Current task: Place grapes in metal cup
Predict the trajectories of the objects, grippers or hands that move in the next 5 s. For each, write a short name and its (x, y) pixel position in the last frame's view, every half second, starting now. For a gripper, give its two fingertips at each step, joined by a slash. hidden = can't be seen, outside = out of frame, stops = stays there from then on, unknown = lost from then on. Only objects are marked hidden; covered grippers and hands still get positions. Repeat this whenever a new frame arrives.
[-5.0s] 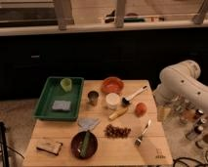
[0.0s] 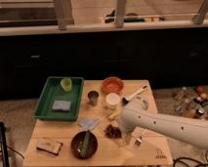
bunch of dark red grapes: (117, 132) (117, 132) (117, 132) (117, 132) (116, 131) (115, 130) (114, 126) (112, 122) (110, 118) (109, 115) (107, 111)
robot's right gripper: (125, 145)/(116, 122) (123, 145)/(115, 123) (124, 145)/(117, 122) (124, 144)/(117, 122) (125, 143)/(120, 123) (124, 135)/(123, 129) (123, 130)/(122, 128) (120, 122)/(120, 120) (119, 115)/(117, 113) (112, 110)/(111, 109) (109, 107)/(108, 106)

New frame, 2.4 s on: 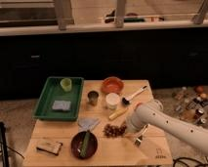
bunch of dark red grapes: (116, 131) (114, 127) (112, 123) (111, 119) (109, 115) (107, 112) (105, 107) (102, 107) (98, 107) (96, 106) (94, 105)
robot's right gripper: (125, 137)/(122, 128) (123, 131)/(123, 129) (121, 123)/(120, 122) (119, 116)/(118, 115) (113, 112)/(112, 110) (110, 108)/(109, 106) (106, 104)/(105, 103) (102, 103)/(101, 102) (99, 103)/(98, 102) (98, 102)/(97, 101) (97, 103)/(95, 102)

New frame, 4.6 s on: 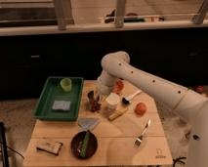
bunch of dark red grapes: (95, 105) (94, 105) (95, 103) (95, 98) (94, 92) (97, 87) (99, 84) (96, 85) (90, 88) (90, 89) (92, 90)
robot's right gripper: (97, 103)/(96, 102) (96, 103)/(95, 102) (97, 100)/(96, 99) (96, 94)/(94, 93) (95, 89)/(94, 88) (98, 83)/(97, 83) (100, 80)/(99, 80) (97, 81)/(96, 81) (91, 83)/(90, 82) (90, 84)/(89, 83) (92, 84)/(90, 84)

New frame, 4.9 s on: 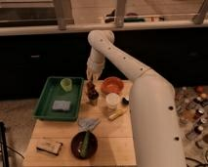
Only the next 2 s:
bunch of dark red grapes: (92, 90) (92, 91) (93, 92) (94, 94) (94, 94)
robot's right gripper: (92, 84)/(91, 84) (96, 87)/(87, 82) (101, 88)/(83, 79) stops

